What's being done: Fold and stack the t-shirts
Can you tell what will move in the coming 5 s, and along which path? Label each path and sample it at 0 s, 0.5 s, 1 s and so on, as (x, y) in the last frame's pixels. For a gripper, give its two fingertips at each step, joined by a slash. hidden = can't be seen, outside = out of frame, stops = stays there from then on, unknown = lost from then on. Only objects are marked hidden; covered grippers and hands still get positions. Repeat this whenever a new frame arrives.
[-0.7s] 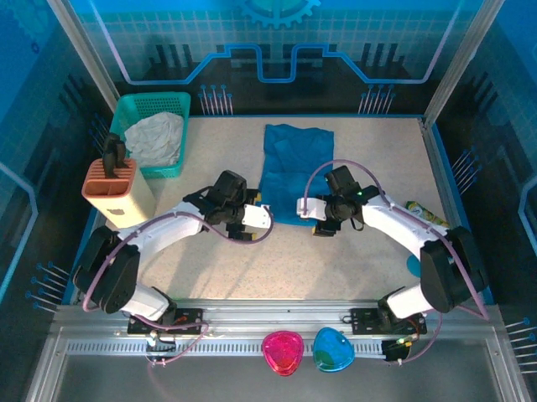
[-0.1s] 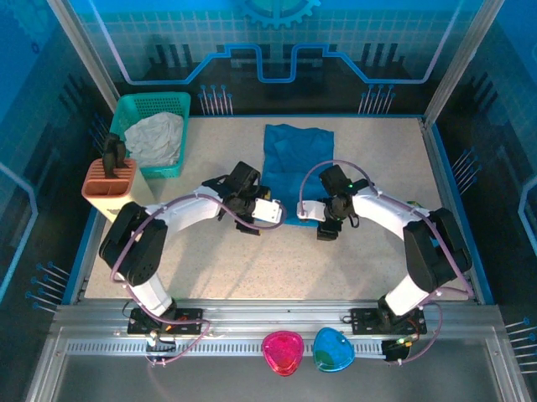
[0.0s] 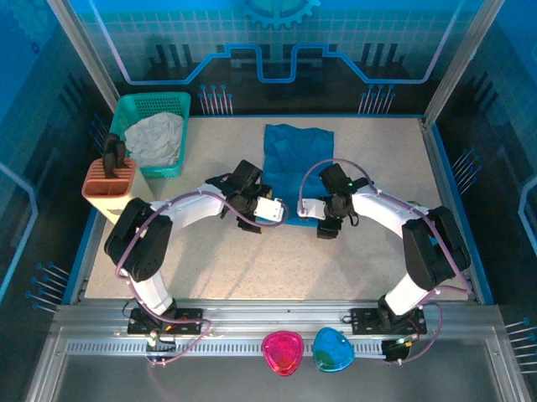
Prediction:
blue t-shirt: (295, 175) (295, 175) (296, 176) (297, 177) (294, 184) (296, 200) (297, 200) (297, 197) stops
robot's left gripper: (269, 199)/(262, 226) (266, 203)/(258, 228) (264, 209)/(258, 227) (262, 217)/(261, 217) (260, 216)/(260, 216) (263, 231)/(263, 231) (264, 204)/(264, 205) (269, 174)/(269, 174) (271, 169)/(271, 170) (267, 153)/(273, 170) (233, 126)/(254, 146)
robot's right gripper: (320, 233)/(320, 214) (321, 234)/(322, 216) (321, 230)/(322, 220) (320, 221)/(320, 220) (322, 220)/(322, 220) (332, 233)/(332, 232) (334, 209)/(334, 208) (330, 187)/(330, 187) (327, 182)/(328, 181) (324, 177)/(332, 168) (342, 153)/(358, 148)

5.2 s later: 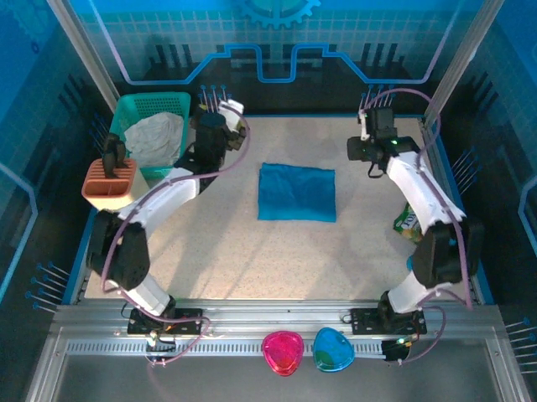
blue t-shirt: (296, 193) (296, 193) (296, 193) (296, 193) (296, 183) (289, 153) (288, 149) stops
robot's left gripper: (208, 110)/(238, 123) (195, 145)/(224, 148) (231, 188)/(254, 189) (247, 195)/(266, 196) (262, 188)/(266, 188) (255, 157)/(258, 157) (244, 147)/(259, 149) (242, 124)/(260, 127) (212, 133)/(242, 138) (179, 182)/(210, 183) (173, 191)/(203, 192)
robot's right gripper: (354, 149)/(371, 147) (349, 187)/(371, 191) (336, 203)/(349, 208) (327, 209)/(336, 212) (324, 197)/(324, 198) (320, 167)/(320, 167) (315, 154)/(317, 156) (312, 144)/(335, 151) (338, 155)/(366, 157) (357, 194)/(386, 194) (350, 198)/(378, 196)

